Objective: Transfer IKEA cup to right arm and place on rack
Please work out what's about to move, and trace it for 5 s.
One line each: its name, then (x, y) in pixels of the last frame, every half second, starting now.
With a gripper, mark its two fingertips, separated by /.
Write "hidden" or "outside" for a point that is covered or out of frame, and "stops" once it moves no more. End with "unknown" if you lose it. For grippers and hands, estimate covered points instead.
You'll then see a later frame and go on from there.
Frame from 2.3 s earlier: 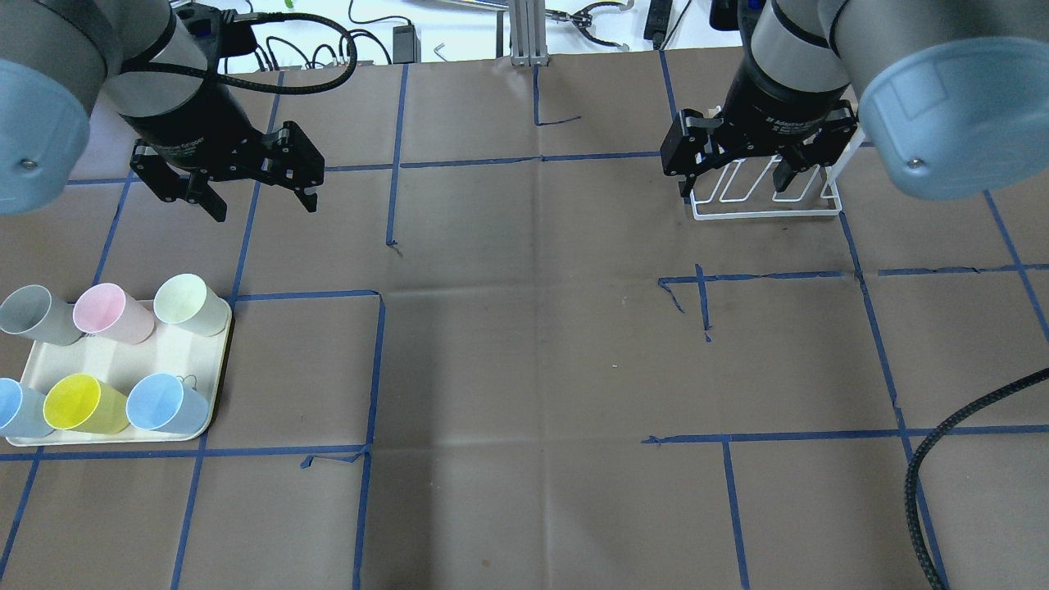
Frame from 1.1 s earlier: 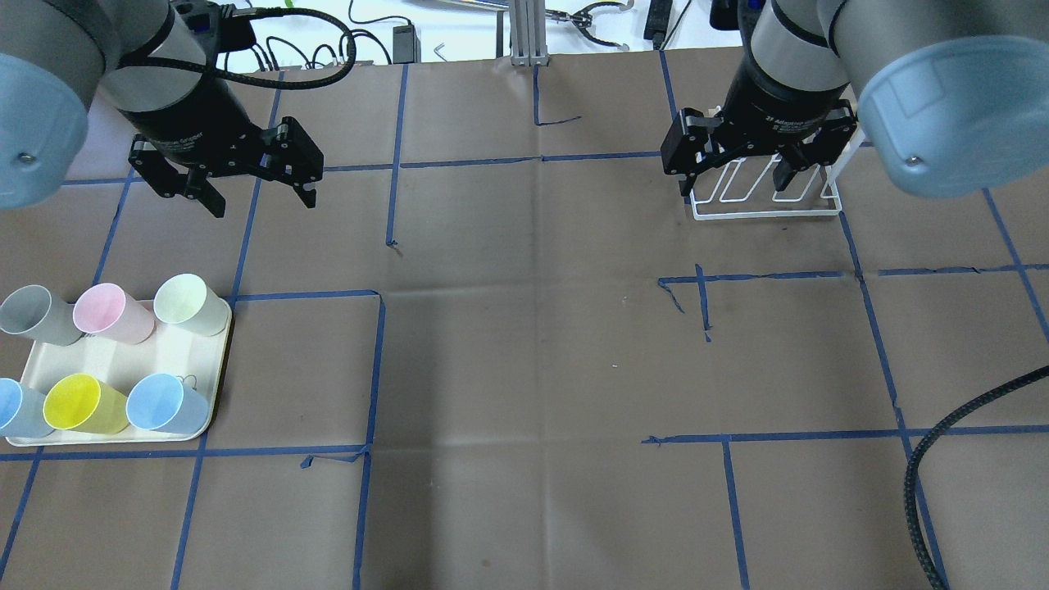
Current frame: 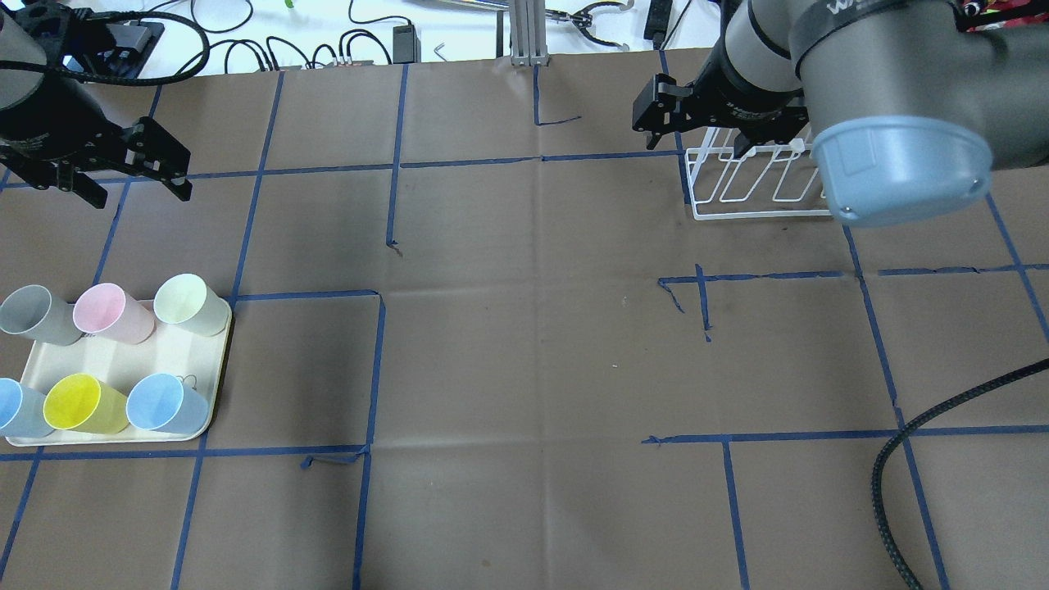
white cup: (192, 305) (192, 305) (192, 305) (192, 305) (192, 305) (190, 306) (181, 304) (166, 293) (127, 249) (114, 195) (188, 133)
robot's left gripper: (107, 201)/(186, 194) (105, 214)/(177, 209) (137, 268)/(201, 263) (157, 302)/(218, 297) (175, 311)/(233, 309) (180, 314)/(234, 312) (204, 309)/(212, 309) (189, 291)/(191, 291) (141, 238)/(143, 238) (127, 189)/(128, 189) (197, 125)/(199, 124)
robot's right gripper: (652, 142)/(731, 151) (621, 120)/(691, 146) (589, 124)/(647, 162) (567, 123)/(608, 179) (563, 125)/(591, 190) (539, 135)/(568, 199) (535, 136)/(563, 197) stops

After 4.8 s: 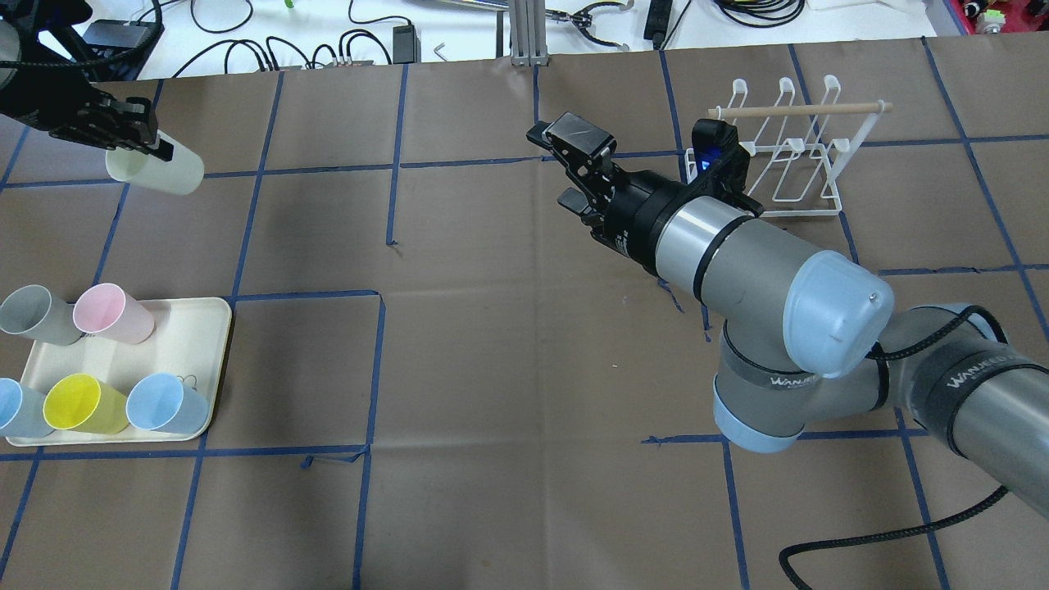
white cup: (156, 164) (235, 91) (304, 43) (355, 80) (419, 116) (455, 135) (462, 139) stops
robot's left gripper: (168, 154)/(169, 153) (237, 83)/(238, 83) (307, 51)/(308, 52) (358, 94)/(359, 95) (425, 144)/(426, 145) (458, 160)/(459, 161) (464, 163)/(465, 164) stops
robot's right gripper: (535, 132)/(562, 192) (536, 130)/(562, 191) (544, 126)/(563, 191) (557, 117)/(568, 189) (560, 121)/(571, 193) (562, 126)/(569, 200) (542, 115)/(545, 193) (501, 102)/(506, 179) (490, 100)/(495, 176) (472, 96)/(479, 172) (469, 102)/(476, 167)

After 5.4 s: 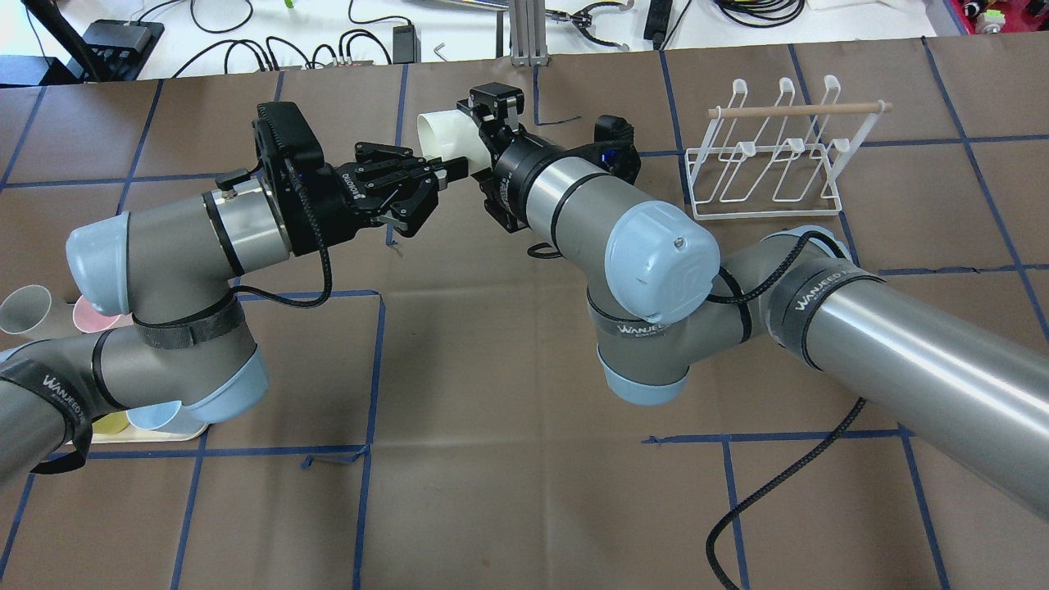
white cup: (464, 141) (467, 138) (468, 134) (506, 105) hidden hidden hidden hidden hidden (733, 113) (730, 110)
robot's left gripper: (466, 163)/(467, 164) (455, 150)/(465, 160) (434, 139)/(466, 169) (364, 117)/(405, 149) (315, 115)/(360, 131) (247, 117)/(301, 108) (230, 127)/(292, 108) (217, 153)/(289, 129) (123, 191)/(206, 175) (36, 283)/(115, 278) (57, 347)/(130, 348)
robot's right gripper: (466, 107)/(472, 163) (466, 106)/(473, 161) (468, 102)/(475, 158) (490, 81)/(494, 137) (588, 21)/(604, 72) outside/(722, 23) outside (735, 10)/(779, 16) (730, 40)/(773, 45) (724, 61)/(769, 67) (721, 54)/(780, 62)

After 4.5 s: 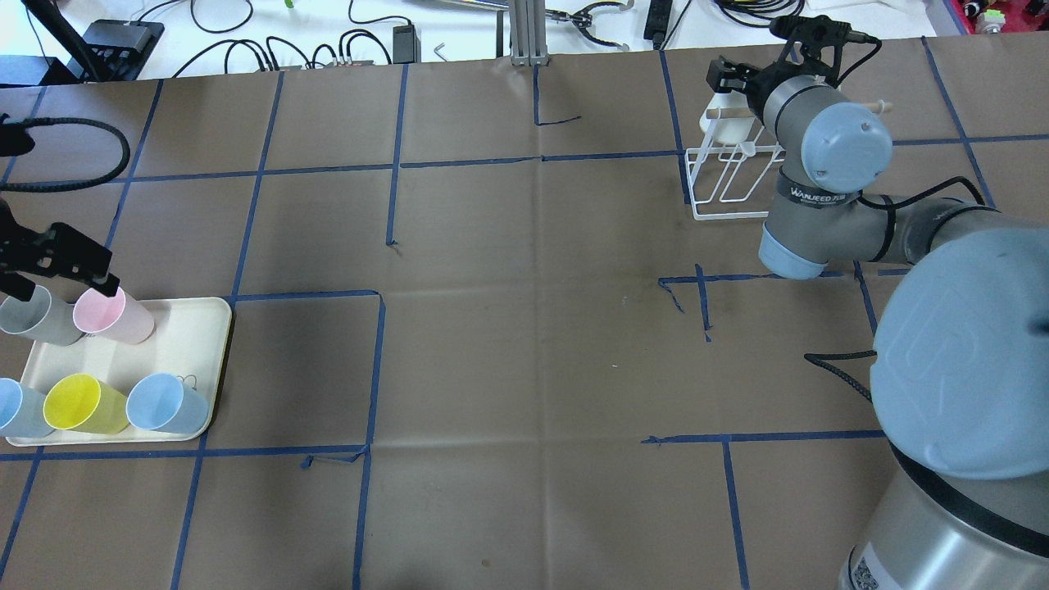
light blue cup: (167, 405) (167, 405) (167, 405) (167, 405) (167, 405) (166, 405) (160, 409) (138, 399) (68, 331) (45, 243) (139, 155)
robot's left gripper: (36, 287)/(115, 283) (58, 348)/(130, 348) (98, 364)/(164, 365) (135, 388)/(198, 386) (150, 396)/(211, 391) (154, 401)/(213, 393) (167, 408)/(191, 405) (160, 398)/(161, 398) (87, 331)/(88, 331) (53, 235)/(55, 235) (149, 149)/(150, 149)
robot's right gripper: (724, 61)/(769, 67) (721, 54)/(780, 61) (719, 6)/(784, 13) outside outside/(747, 19) (663, 4)/(700, 69) (647, 36)/(653, 114) (656, 36)/(640, 119) (663, 42)/(645, 123) stops

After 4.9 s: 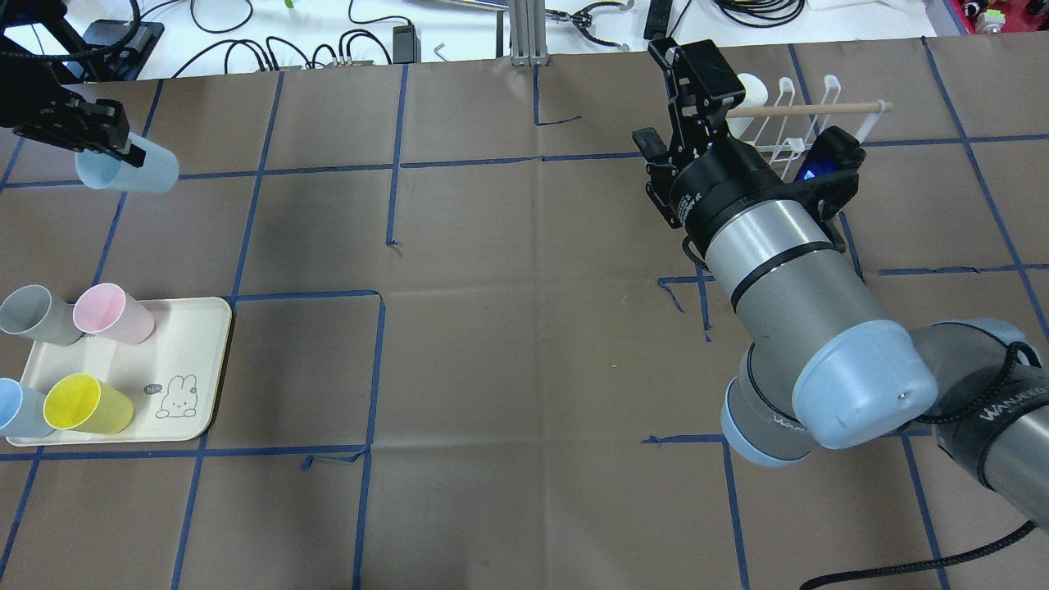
light blue cup: (128, 166) (221, 76) (294, 84) (364, 106) (434, 129) (468, 143) stops
robot's left gripper: (138, 160)/(139, 160) (225, 77)/(226, 77) (308, 71)/(309, 72) (381, 124)/(382, 125) (442, 161)/(443, 162) (467, 173)/(467, 174) stops
robot's right gripper: (658, 47)/(641, 128) (634, 60)/(622, 141) (622, 82)/(615, 162) (589, 89)/(586, 170) (559, 104)/(559, 184) (538, 116)/(543, 196) (523, 117)/(529, 197) (500, 103)/(508, 182) (487, 102)/(497, 180) (481, 101)/(492, 179) (477, 110)/(487, 180)

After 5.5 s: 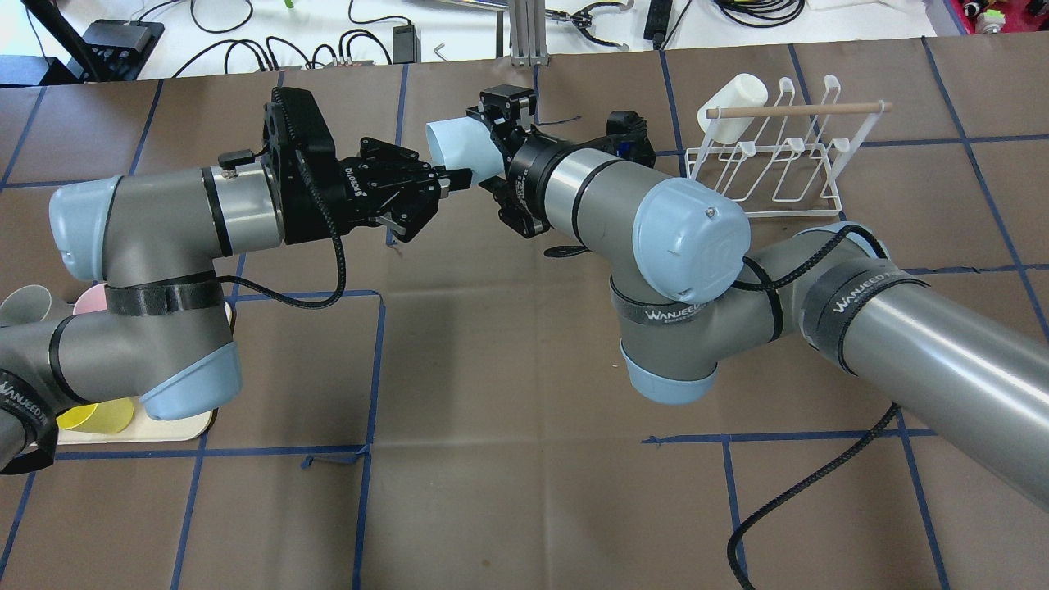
light blue cup: (474, 147) (475, 147) (475, 145) (474, 141) (527, 109) (614, 58) (706, 49) (771, 45) (800, 42) (825, 41) (841, 39)
robot's left gripper: (470, 175)/(470, 176) (468, 172)/(470, 174) (459, 160)/(474, 180) (435, 144)/(469, 191) (364, 125)/(402, 165) (287, 127)/(337, 147) (228, 101)/(288, 99) (198, 107)/(271, 101) (220, 137)/(299, 132) (230, 164)/(308, 160) (227, 177)/(306, 169)
robot's right gripper: (476, 114)/(485, 177) (475, 116)/(483, 172) (475, 114)/(483, 170) (474, 112)/(482, 168) (503, 75)/(508, 133) (618, 18)/(625, 73) (708, 11)/(732, 51) (768, 5)/(806, 28) outside/(856, 5) outside (822, 26)/(867, 26)

